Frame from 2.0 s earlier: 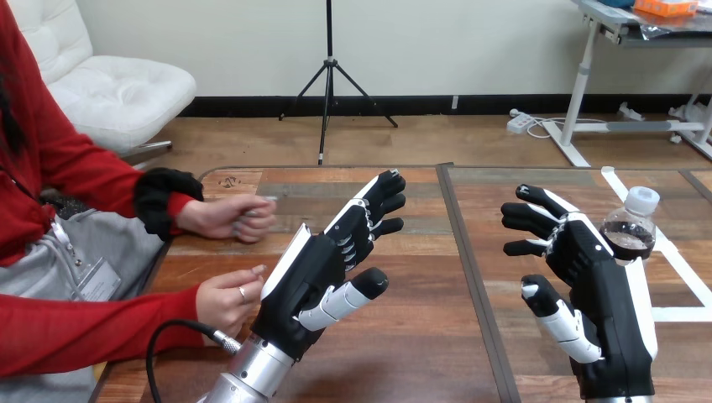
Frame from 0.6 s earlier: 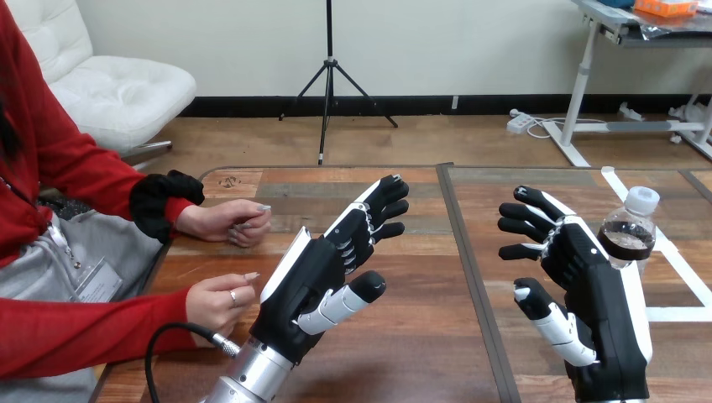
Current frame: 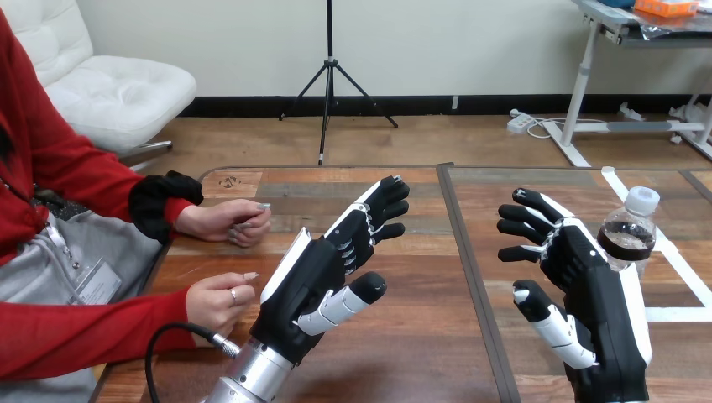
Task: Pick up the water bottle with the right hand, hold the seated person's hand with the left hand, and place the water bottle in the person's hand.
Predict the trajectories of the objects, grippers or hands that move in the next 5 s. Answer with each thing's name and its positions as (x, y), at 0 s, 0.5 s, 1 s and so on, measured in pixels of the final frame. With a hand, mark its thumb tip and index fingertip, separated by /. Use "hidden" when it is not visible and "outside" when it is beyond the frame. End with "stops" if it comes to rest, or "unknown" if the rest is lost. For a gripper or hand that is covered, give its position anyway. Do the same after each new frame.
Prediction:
right robot hand: (520, 287)/(515, 194) (522, 289)/(518, 198) (531, 287)/(528, 198) (540, 285)/(538, 197) (591, 272)/(601, 194) (627, 264)/(649, 196) (645, 261)/(674, 196) (658, 257)/(691, 192) (673, 249)/(707, 186) (679, 238)/(710, 183) (673, 232)/(710, 184)

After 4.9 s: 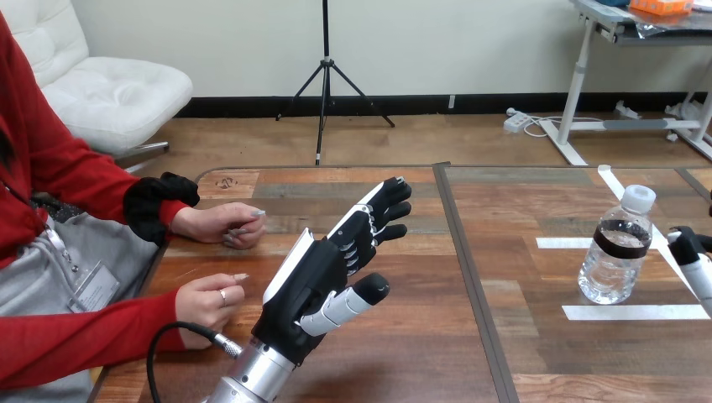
left robot hand: (384, 283)/(400, 179) (381, 282)/(397, 178) (378, 281)/(394, 177) (373, 281)/(391, 176) (367, 280)/(388, 175) (360, 277)/(382, 171) (358, 279)/(380, 169) (355, 279)/(376, 168) (347, 279)/(367, 167) stops
right robot hand: (674, 234)/(710, 183) (667, 225)/(707, 189) (660, 219)/(702, 197) (650, 226)/(696, 209) (639, 234)/(691, 220) (629, 241)/(683, 233) (621, 243)/(676, 239) (618, 240)/(673, 237) (615, 238)/(669, 234) (606, 238)/(661, 231) (597, 239)/(653, 231)

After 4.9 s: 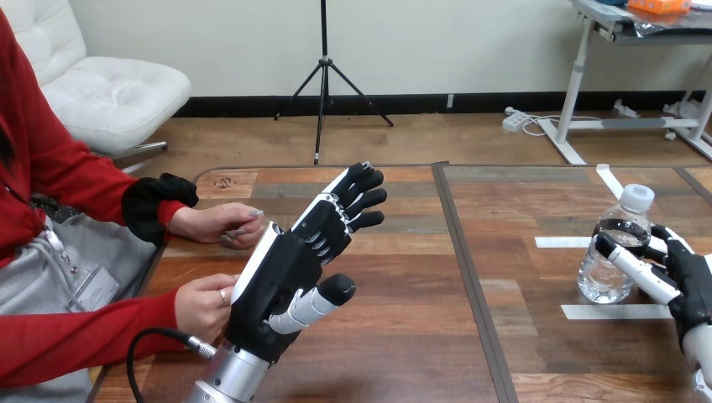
clear water bottle: (616, 249) (611, 248) (606, 246) (601, 244) (596, 243) (587, 239) (586, 238) (581, 243) (577, 247) (573, 245) (570, 244)
right robot hand: (600, 239)/(654, 230) (588, 238)/(648, 232) (576, 237)/(642, 233) (566, 237)/(637, 234) (561, 239)/(632, 235) (552, 229)/(623, 220) (550, 216)/(619, 198) (554, 220)/(615, 204) (558, 222)/(613, 209) (559, 219)/(613, 210) (560, 215)/(613, 212)

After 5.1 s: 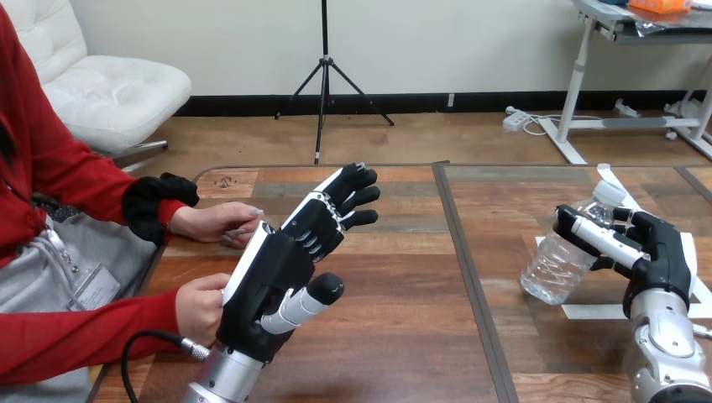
clear water bottle: (570, 244) (555, 228) (540, 210) (520, 205) (494, 219) (462, 233) (452, 226) (456, 229) (455, 232) (453, 232) (457, 226)
left robot hand: (338, 283)/(362, 166) (339, 284)/(360, 165) (340, 285)/(359, 165) (343, 287)/(358, 165) (348, 294)/(359, 170) (368, 305)/(364, 165) (368, 303)/(348, 140) (332, 281)/(297, 124) (303, 280)/(268, 126) (285, 286)/(267, 140) (270, 290)/(269, 158)
right robot hand: (561, 215)/(613, 213) (547, 200)/(601, 196) (531, 185)/(587, 177) (508, 183)/(569, 171) (478, 200)/(536, 183) (442, 216)/(489, 185) (427, 210)/(469, 176) (430, 214)/(472, 176) (429, 219)/(471, 177) (427, 220)/(469, 177) (429, 215)/(472, 170)
human hand (with ring) on the left: (239, 277)/(235, 297) (239, 277)/(235, 297) (239, 277)/(235, 297) (240, 277)/(235, 297) (243, 278)/(236, 297) (243, 278)/(237, 297) (244, 278)/(239, 297) (246, 278)/(242, 298) (248, 277)/(245, 298) stops

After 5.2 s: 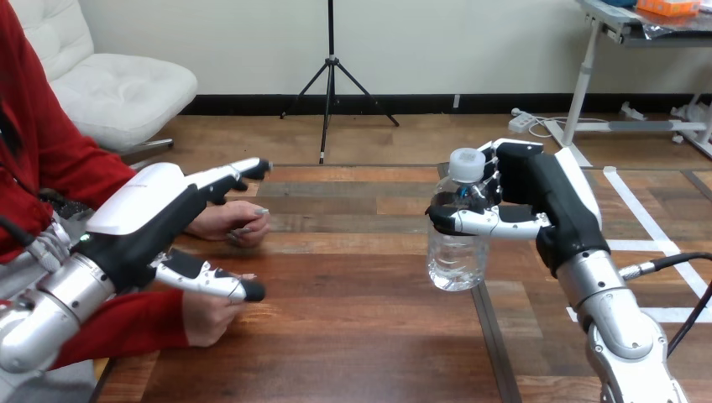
clear water bottle: (459, 223) (464, 218) (465, 219) (468, 219) (470, 216) (473, 213) (475, 209) (474, 202) stops
left robot hand: (263, 293)/(268, 166) (233, 315)/(248, 203) (212, 330)/(232, 227) (195, 337)/(217, 237) (173, 347)/(201, 248) (152, 357)/(184, 259) (131, 365)/(168, 269) (119, 361)/(158, 269) (121, 353)/(161, 266) (138, 347)/(173, 267) (156, 348)/(186, 272)
right robot hand: (432, 213)/(475, 166) (435, 207)/(480, 160) (436, 208)/(481, 160) (438, 208)/(483, 159) (439, 205)/(486, 155) (441, 202)/(489, 151) (443, 199)/(492, 146) (442, 192)/(492, 137) stops
human hand (with ring) on the left: (255, 277)/(249, 297) (257, 278)/(251, 297) (262, 283)/(255, 301) (271, 291)/(262, 307) (273, 294)/(264, 308) (274, 296)/(266, 310) (276, 298)/(267, 312) (276, 299)/(267, 313) (277, 300)/(269, 314) (280, 300)/(271, 315) (283, 302)/(274, 316)

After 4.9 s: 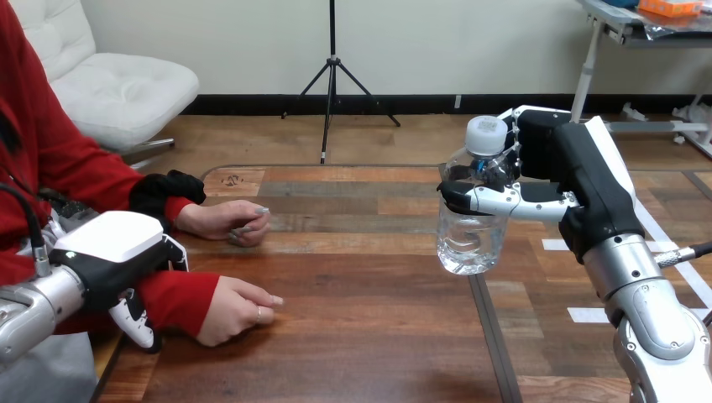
clear water bottle: (474, 198) (473, 199) (471, 206) (471, 209) (470, 214) (469, 224) (464, 229) (459, 231) (456, 226) (454, 227) (453, 230)
left robot hand: (155, 347)/(186, 272) (161, 351)/(189, 275) (168, 351)/(192, 275) (175, 348)/(197, 273) (182, 344)/(202, 269) (191, 336)/(205, 261) (195, 338)/(206, 265) (198, 340)/(207, 269) (196, 345)/(206, 273) (202, 348)/(211, 276) (208, 350)/(218, 277)
right robot hand: (442, 188)/(492, 132) (442, 189)/(491, 134) (441, 195)/(488, 139) (441, 198)/(488, 143) (441, 203)/(487, 149) (440, 213)/(485, 161) (435, 218)/(479, 167) (430, 219)/(474, 170) (427, 215)/(470, 165) (426, 216)/(468, 167) (426, 219)/(466, 170)
human hand (with ring) on the left: (283, 302)/(274, 316) (285, 302)/(276, 317) (286, 298)/(278, 315) (287, 293)/(281, 310) (287, 286)/(283, 303) (285, 275)/(283, 293) (286, 281)/(284, 298) (287, 285)/(285, 302) (287, 288)/(285, 304) (292, 289)/(289, 305) (298, 281)/(308, 306)

